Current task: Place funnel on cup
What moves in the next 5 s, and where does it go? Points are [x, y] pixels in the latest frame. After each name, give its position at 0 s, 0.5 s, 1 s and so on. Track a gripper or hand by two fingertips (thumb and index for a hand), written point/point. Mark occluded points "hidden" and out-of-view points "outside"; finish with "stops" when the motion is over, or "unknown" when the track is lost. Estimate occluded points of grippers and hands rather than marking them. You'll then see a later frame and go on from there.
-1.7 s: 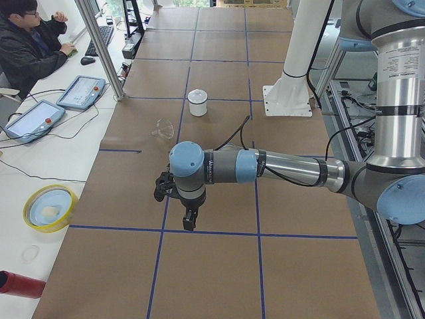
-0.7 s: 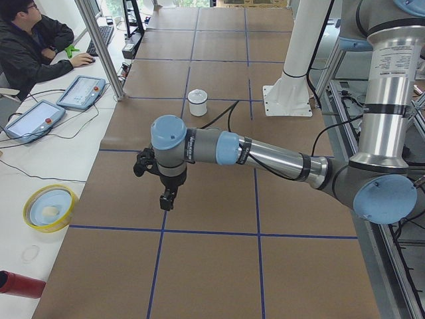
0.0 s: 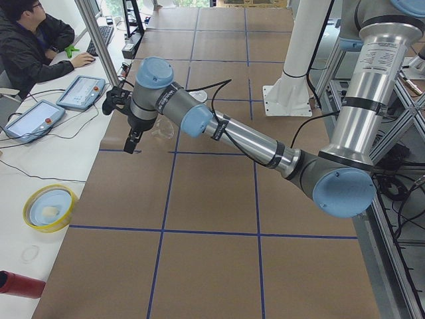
hand on the left: [52, 53]/[55, 56] [53, 52]/[56, 55] [53, 51]/[56, 55] [53, 50]/[55, 54] [53, 49]/[55, 54] [76, 38]/[80, 40] [102, 27]/[108, 25] [102, 27]/[108, 26] [102, 27]/[108, 26] [102, 27]/[108, 27] [85, 21]/[87, 20]
robot's left gripper: [130, 151]/[140, 131] [146, 117]/[152, 100] [164, 96]/[164, 82] [182, 88]/[179, 77] [192, 93]/[188, 83] [193, 96]/[190, 86] [197, 96]/[194, 86] [199, 97]/[195, 87] [199, 98]/[195, 88] [197, 96]/[196, 91] [197, 95]/[196, 91]

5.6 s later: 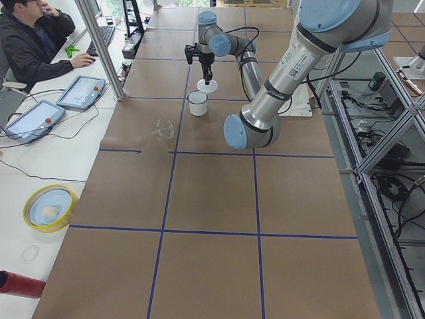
white round lid: [207, 86] [217, 95] [227, 105] [233, 110] stops
hand on the left: [44, 7]/[39, 3] [46, 6]/[41, 2] [47, 4]/[44, 1] [49, 5]/[45, 2] [50, 9]/[46, 7] [51, 13]/[46, 11] [51, 13]/[45, 9] stops
robot's left gripper: [207, 85]/[206, 81] [225, 94]/[224, 90] [233, 106]/[232, 103] [233, 110]/[232, 106] [231, 107]/[227, 97] [197, 100]/[195, 87] [172, 104]/[167, 91] [159, 117]/[148, 104] [167, 122]/[154, 111] [166, 123]/[156, 114] [163, 123]/[155, 117]

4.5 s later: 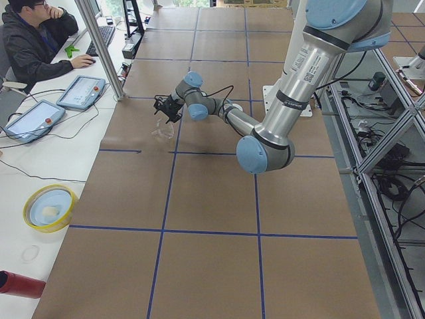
clear funnel: [163, 129] [163, 127] [163, 125] [164, 121] [170, 101] [177, 81] [185, 79] [194, 82] [198, 89] [199, 96] [199, 97]
robot's left gripper: [167, 123]/[156, 114] [163, 123]/[155, 117] [162, 124]/[156, 119] [157, 112]/[157, 112] [160, 91]/[160, 90] [172, 73]/[171, 73] [181, 68]/[181, 68] [190, 75]/[190, 75] [195, 82]/[195, 82] [197, 89]/[197, 89] [197, 89]/[197, 89]

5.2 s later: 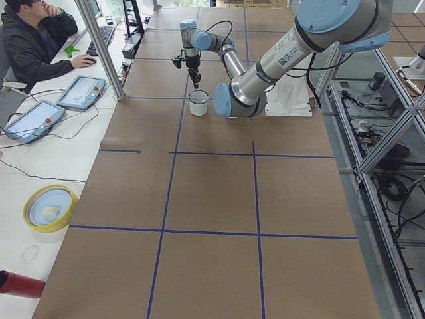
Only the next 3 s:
hand on the left: [48, 11]/[43, 3] [48, 12]/[43, 4] [48, 12]/[44, 5] [48, 12]/[44, 6] [48, 12]/[44, 6] [50, 19]/[47, 13] [52, 36]/[54, 32]
hand on the right: [88, 56]/[95, 60] [88, 57]/[95, 60] [88, 57]/[96, 60] [88, 57]/[96, 60] [88, 57]/[96, 59] [73, 48]/[78, 49] [35, 26]/[31, 24]
robot's left gripper: [197, 89]/[196, 89] [195, 86]/[191, 81] [182, 91]/[181, 80] [156, 136]/[164, 122] [171, 228]/[179, 204] [190, 251]/[195, 225] [192, 251]/[196, 226]

